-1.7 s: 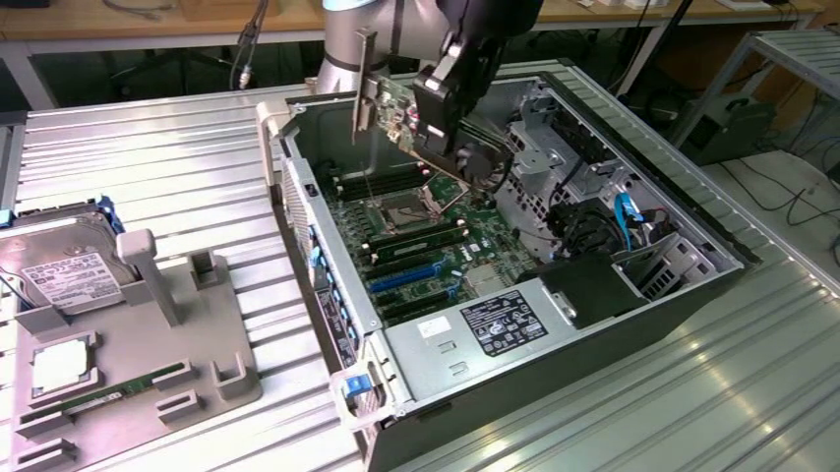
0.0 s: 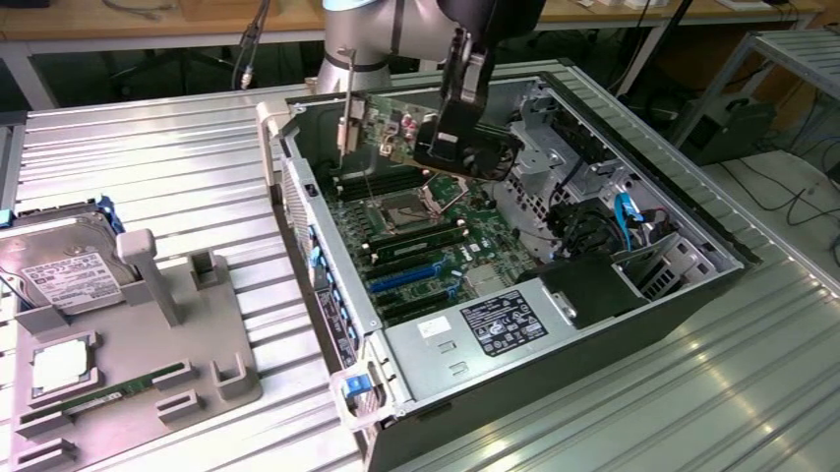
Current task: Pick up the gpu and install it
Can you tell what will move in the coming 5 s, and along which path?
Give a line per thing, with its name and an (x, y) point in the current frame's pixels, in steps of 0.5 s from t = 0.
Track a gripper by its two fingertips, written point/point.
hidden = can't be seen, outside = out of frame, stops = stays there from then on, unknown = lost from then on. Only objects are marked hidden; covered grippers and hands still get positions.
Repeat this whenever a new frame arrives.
green graphics card: (428, 135) (431, 137) (434, 139) (437, 140) (441, 145) (440, 149) (440, 153) (438, 160) (437, 166) (434, 172) (430, 181)
gripper: (444, 140)/(442, 152) (451, 140)/(451, 152) (453, 141)/(453, 153) (451, 143)/(453, 156) (456, 145)/(459, 157) (455, 147)/(461, 159) (454, 149)/(462, 161) (451, 155)/(460, 167) (449, 162)/(458, 174) (448, 167)/(456, 179) (443, 172)/(451, 184)

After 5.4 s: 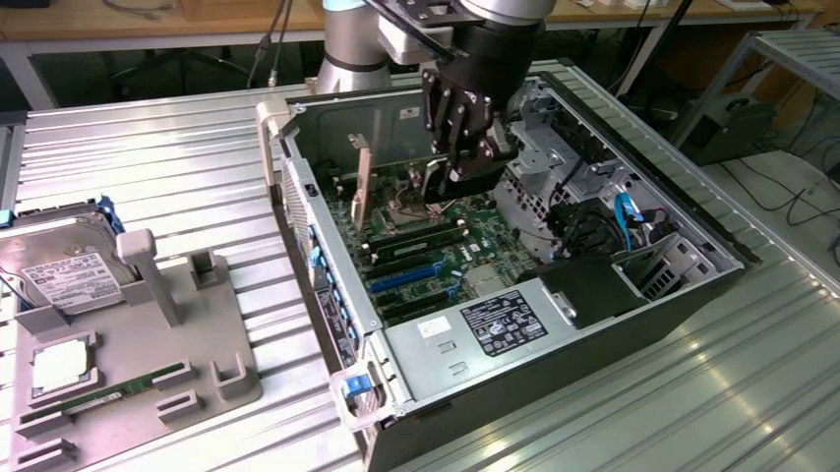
green graphics card: (428, 186) (427, 191) (426, 197) (425, 202) (425, 208) (425, 213) (425, 217) (425, 220) (424, 224) stops
gripper: (440, 177)/(448, 189) (437, 186)/(445, 198) (436, 190)/(444, 202) (436, 194)/(443, 205) (434, 201)/(441, 213) (432, 209)/(440, 221) (431, 214)/(438, 225) (430, 219)/(437, 230) (429, 222)/(436, 234) stops

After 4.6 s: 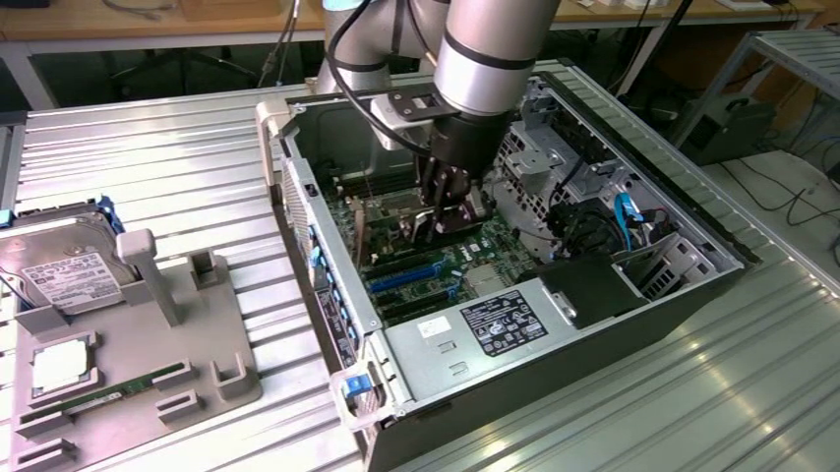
green graphics card: (424, 228) (422, 231) (421, 233) (419, 236) (417, 239) (416, 240) (414, 244) (412, 247) (411, 249) stops
gripper: (428, 225)/(435, 236) (426, 228)/(433, 240) (425, 233)/(432, 245) (424, 236)/(431, 248) (424, 237)/(431, 249) (423, 239)/(430, 251) (422, 243)/(428, 255) (420, 246)/(427, 257) (419, 249)/(425, 260) stops

